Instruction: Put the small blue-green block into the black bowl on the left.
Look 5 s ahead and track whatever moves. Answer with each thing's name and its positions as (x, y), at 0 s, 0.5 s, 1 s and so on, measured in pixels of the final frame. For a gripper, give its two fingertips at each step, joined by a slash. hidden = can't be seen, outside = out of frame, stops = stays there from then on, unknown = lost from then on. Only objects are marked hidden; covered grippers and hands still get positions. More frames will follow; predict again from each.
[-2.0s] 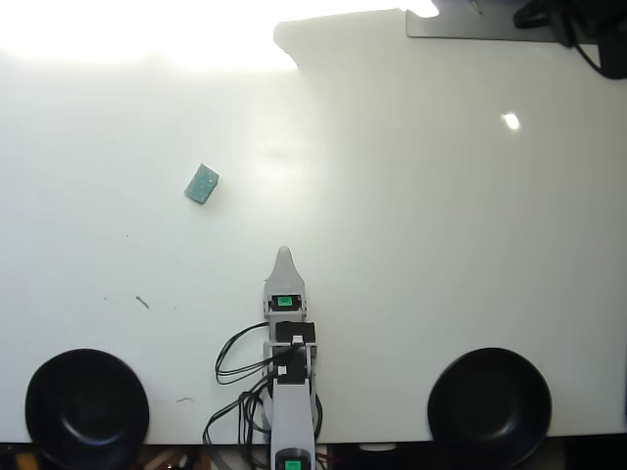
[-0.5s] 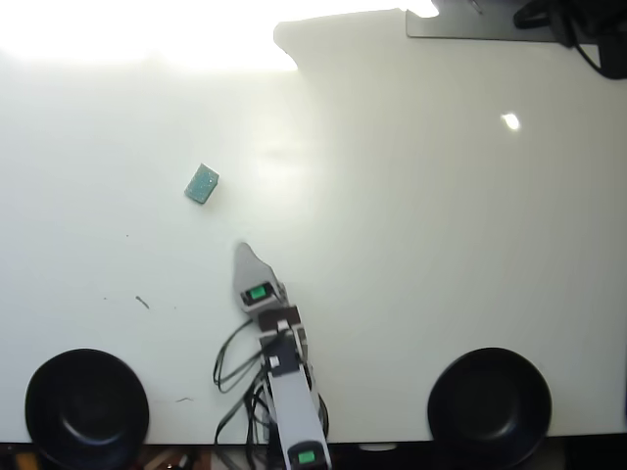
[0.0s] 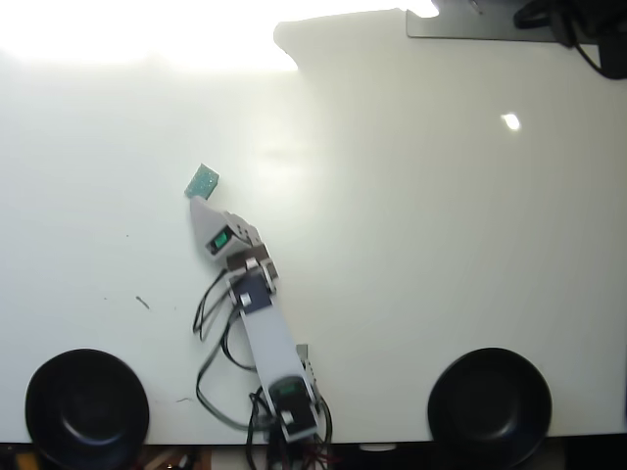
small blue-green block: (202, 184) (202, 182) (200, 178) (182, 191) (141, 235) (116, 297) (91, 359) (76, 393) stops
gripper: (196, 181)/(223, 210) (168, 162)/(199, 192) (183, 174)/(198, 186) (165, 185)/(180, 194) (87, 263)/(105, 264) (54, 414)/(71, 407) (66, 421)/(84, 417) (47, 411)/(85, 406) (79, 300)/(112, 313) (174, 241)/(195, 267) (249, 223)/(255, 251)

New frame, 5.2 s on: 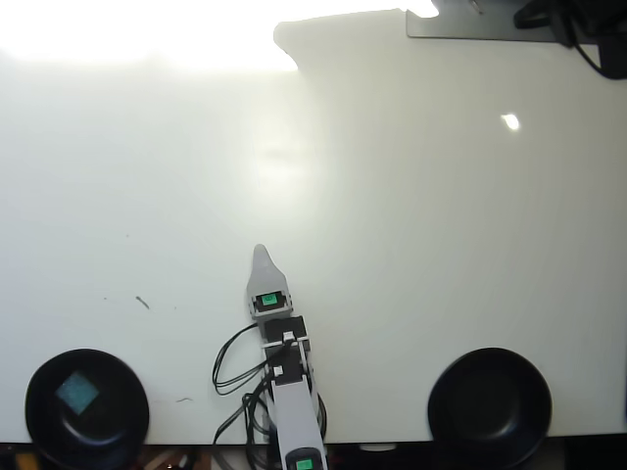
gripper: (260, 233)/(264, 262) (293, 236)/(281, 265) (283, 235)/(282, 265) stops

